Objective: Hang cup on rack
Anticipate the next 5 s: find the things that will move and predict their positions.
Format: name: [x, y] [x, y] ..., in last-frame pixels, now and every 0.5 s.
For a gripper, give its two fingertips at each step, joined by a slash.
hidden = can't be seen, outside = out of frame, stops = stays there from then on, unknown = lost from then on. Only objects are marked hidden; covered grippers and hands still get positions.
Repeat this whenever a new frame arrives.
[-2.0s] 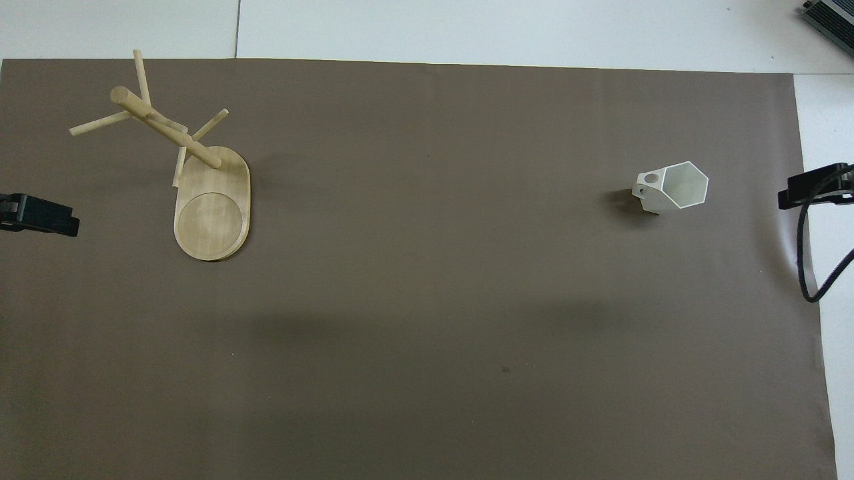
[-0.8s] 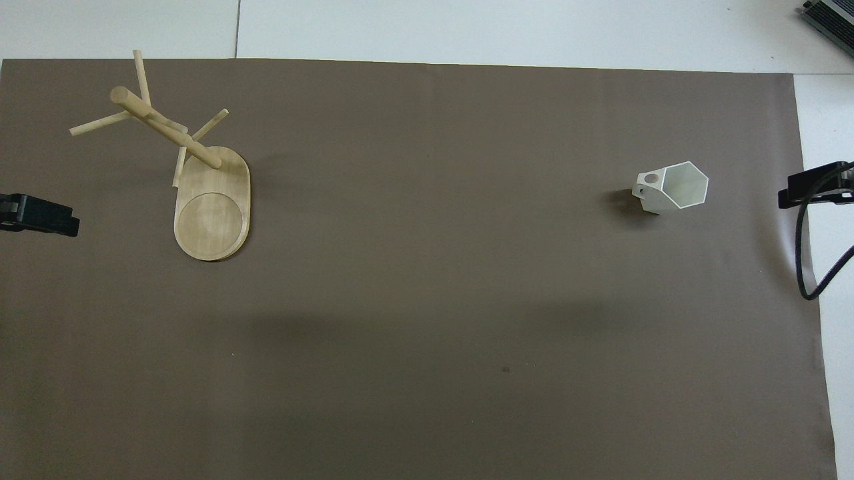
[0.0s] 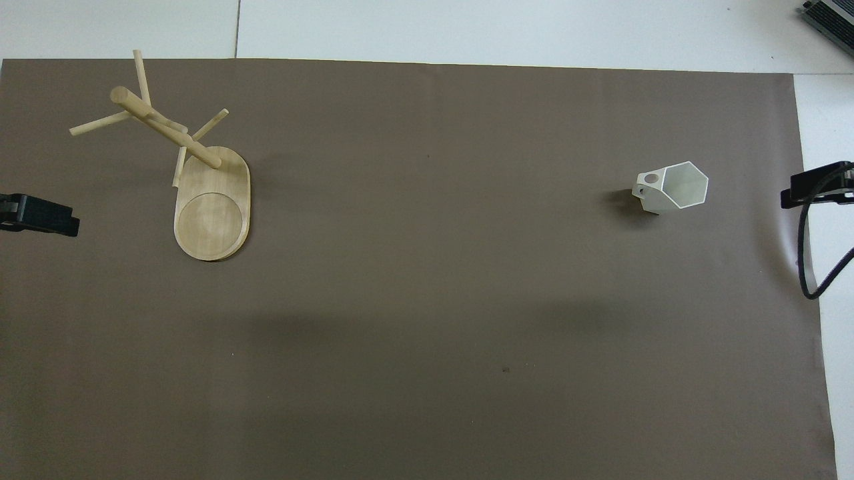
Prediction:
robot's right gripper: outside/[787, 200] outside/[788, 200] outside/[787, 200] outside/[786, 201] [827, 193]/[760, 188] [786, 185]/[728, 180] [759, 183]/[707, 179] [737, 187]/[688, 184] [730, 190]/[682, 186] [727, 190]/[681, 187] [710, 193]/[686, 192]

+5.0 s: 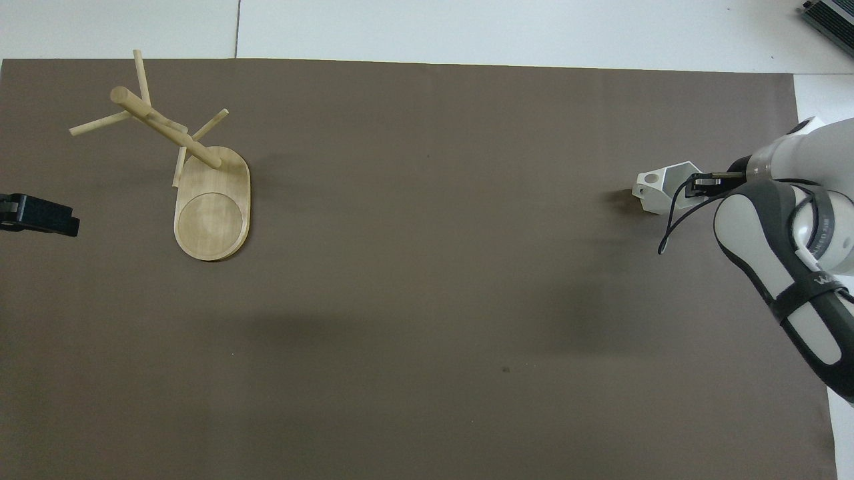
white faceted cup: [671, 188] [671, 188] [672, 191] [668, 193] [651, 190] [602, 195] [496, 208] [392, 224] [332, 240] [281, 247] [243, 259]
robot's left gripper: [67, 225]/outside [67, 225]/outside [68, 225]/outside [78, 239]/[2, 233] [94, 240]/[19, 263] [130, 237]/[80, 297] [162, 224]/[137, 296] [199, 196]/[197, 270] [214, 191]/[215, 265] [214, 212]/[209, 285] [206, 222]/[200, 295]
robot's right gripper: [708, 193]/[686, 192] [700, 193]/[690, 193] [696, 192]/[694, 192] [694, 192]/[692, 192] [680, 190]/[678, 189] [638, 194]/[636, 194] [525, 200]/[522, 200] [425, 227]/[422, 227] [348, 247]/[346, 246] [327, 247]/[324, 246] [283, 260]/[279, 260]

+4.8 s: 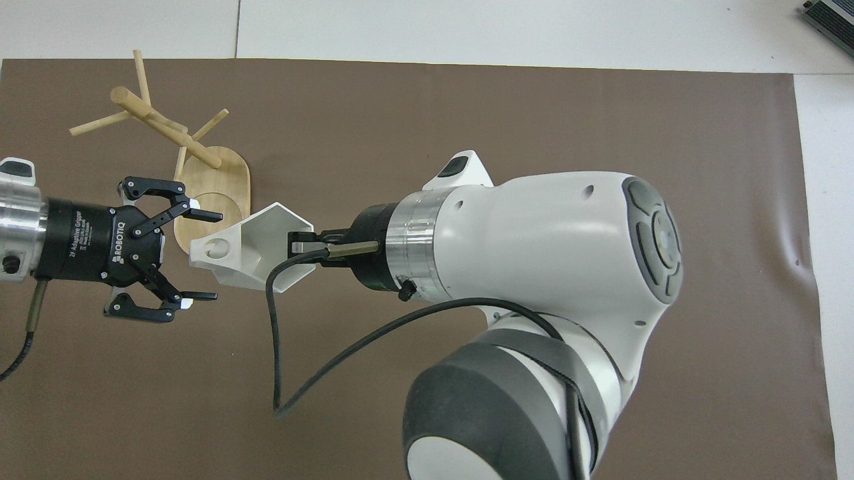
white faceted cup: [255, 249] [229, 269] [228, 271] [227, 272] [227, 272] [227, 273] [228, 281] [224, 288] [213, 271] [205, 226] [220, 205]
robot's left gripper: [216, 220]/[211, 292] [187, 225]/[182, 299] [193, 235]/[184, 312] [199, 233]/[191, 311] [210, 242]/[201, 318] [213, 253]/[207, 310] [214, 260]/[206, 317] [208, 266]/[199, 322] [188, 262]/[184, 314] [170, 225]/[186, 267] [187, 212]/[210, 247]
robot's right gripper: [300, 249]/[296, 249] [275, 267]/[272, 267] [274, 268]/[271, 268] [272, 270]/[269, 270] [273, 270]/[269, 270] [273, 272]/[270, 272] [281, 271]/[262, 272] [312, 263]/[249, 266] [334, 250]/[262, 252] [395, 202]/[333, 192] [487, 154]/[431, 144]

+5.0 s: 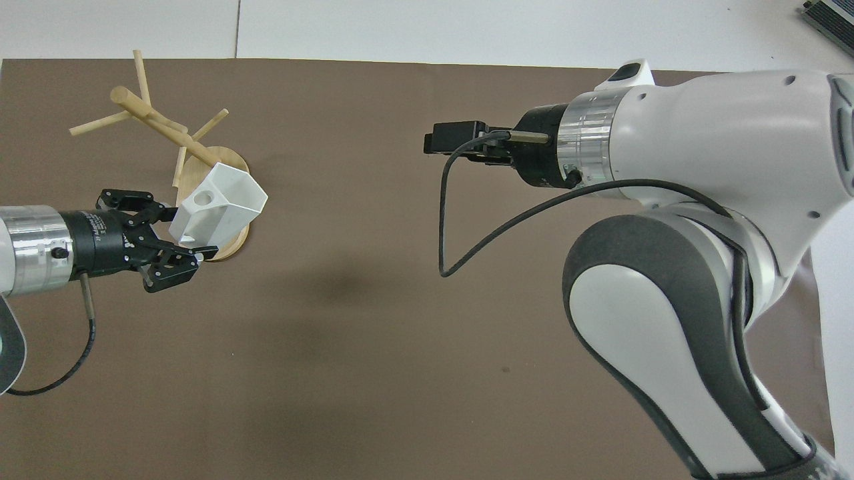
white faceted cup: [220, 207] [224, 184] [220, 164] [220, 145] [214, 138] [209, 132] [200, 130] [190, 128] [182, 129] [186, 131] [191, 132]
robot's left gripper: [186, 213]/[209, 248] [191, 195]/[219, 224] [188, 179]/[219, 205] [189, 159]/[220, 184] [183, 152]/[216, 175] [179, 150]/[212, 172] [168, 149]/[203, 167] [165, 150]/[200, 166] [164, 153]/[199, 161] [163, 154]/[203, 160] [156, 154]/[204, 163]
robot's right gripper: [483, 156]/[427, 144] [555, 147]/[496, 147] [630, 156]/[571, 163] [685, 184]/[623, 189] [741, 204]/[674, 209] [777, 223]/[706, 225] [828, 229]/[756, 224] [850, 220]/[776, 213] [841, 212]/[767, 206] [790, 208]/[718, 208] [824, 202]/[751, 197]

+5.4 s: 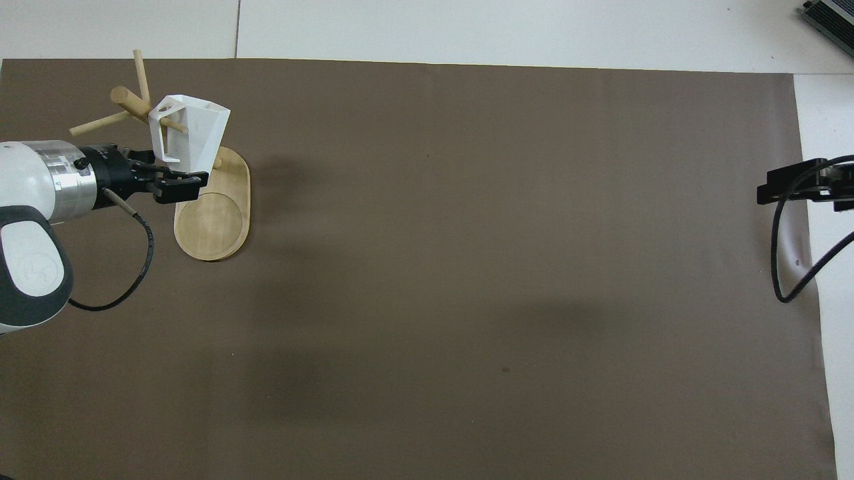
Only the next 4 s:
robot's left gripper: [151, 154]/[200, 176] [131, 165]/[170, 215] [117, 161]/[113, 230] [105, 180]/[55, 226] [103, 217]/[31, 229] [80, 235]/outside stops
robot's right gripper: [835, 202]/[763, 195] [839, 203]/[767, 195] [848, 202]/[774, 195] stops

